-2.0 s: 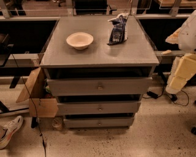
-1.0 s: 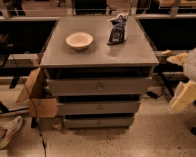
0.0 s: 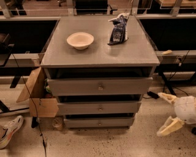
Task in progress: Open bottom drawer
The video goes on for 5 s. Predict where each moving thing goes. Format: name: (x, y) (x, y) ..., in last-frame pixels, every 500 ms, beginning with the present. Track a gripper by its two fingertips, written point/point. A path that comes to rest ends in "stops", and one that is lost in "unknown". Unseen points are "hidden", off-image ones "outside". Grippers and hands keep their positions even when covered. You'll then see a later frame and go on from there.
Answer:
robot gripper: (159, 94)/(158, 135) (157, 98)/(157, 137) (159, 99)/(158, 138) (158, 104)/(156, 142) (148, 116)/(147, 149) (146, 118)/(145, 151) (145, 119)/(142, 152) (132, 122)/(128, 155) (119, 123)/(116, 154) (119, 123)/(116, 153) (121, 121)/(116, 150)

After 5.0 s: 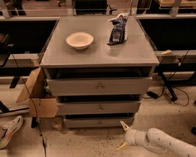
robot gripper: (121, 121)/(116, 150) (121, 120)/(116, 145) (123, 117)/(116, 140) (124, 115)/(116, 137) (123, 114)/(115, 134) (123, 113)/(114, 131) (122, 113)/(114, 129) (120, 114)/(115, 124) (119, 115)/(117, 122) (119, 116)/(117, 123) (119, 117)/(117, 123)

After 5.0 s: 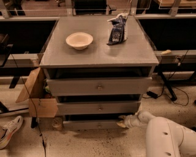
grey drawer with round knob: (99, 122) (99, 123) (99, 123) (99, 123) (99, 124) (99, 126) stops
robot gripper: (119, 117)/(117, 123) (119, 117)/(116, 125) (121, 117)/(115, 132) (122, 117)/(115, 137) (121, 120)/(116, 134) (120, 123)/(117, 132) (119, 124)/(118, 131) (120, 124)/(118, 131) (120, 124)/(118, 131) (120, 125)/(118, 133) (120, 126)/(118, 134)

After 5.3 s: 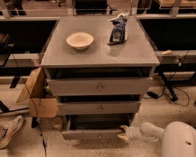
grey drawer with round knob: (100, 127) (100, 128) (100, 129) (100, 129) (100, 129) (100, 129) (100, 129) (100, 130) (100, 131) stops
robot gripper: (120, 126)/(118, 135) (120, 128)/(118, 136) (120, 130)/(119, 136) (121, 130)/(118, 137) (120, 131)/(118, 138) (121, 129)/(117, 150) (121, 130)/(115, 154) (120, 133)/(116, 147) (119, 135)/(118, 142) (119, 137)/(118, 143) (119, 137)/(118, 143)

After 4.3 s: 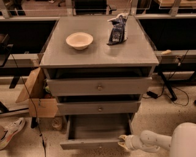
robot gripper: (119, 137)/(118, 143) (119, 137)/(118, 143) (119, 138)/(118, 144) (119, 139)/(118, 146) (120, 140)/(118, 152) (128, 139)/(124, 156) (130, 140)/(125, 156) (131, 141)/(125, 156) (130, 142)/(126, 153) (130, 142)/(126, 152) (129, 142)/(126, 151)

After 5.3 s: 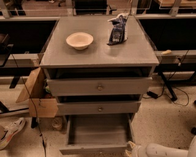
robot gripper: (128, 142)/(126, 150) (128, 142)/(125, 150) (127, 142)/(125, 149) (127, 142)/(124, 151) (126, 141)/(123, 153) (126, 139)/(122, 155) (126, 132)/(121, 156) (124, 135)/(121, 154) (123, 138)/(120, 152) (122, 140)/(120, 150) (121, 141)/(120, 150)

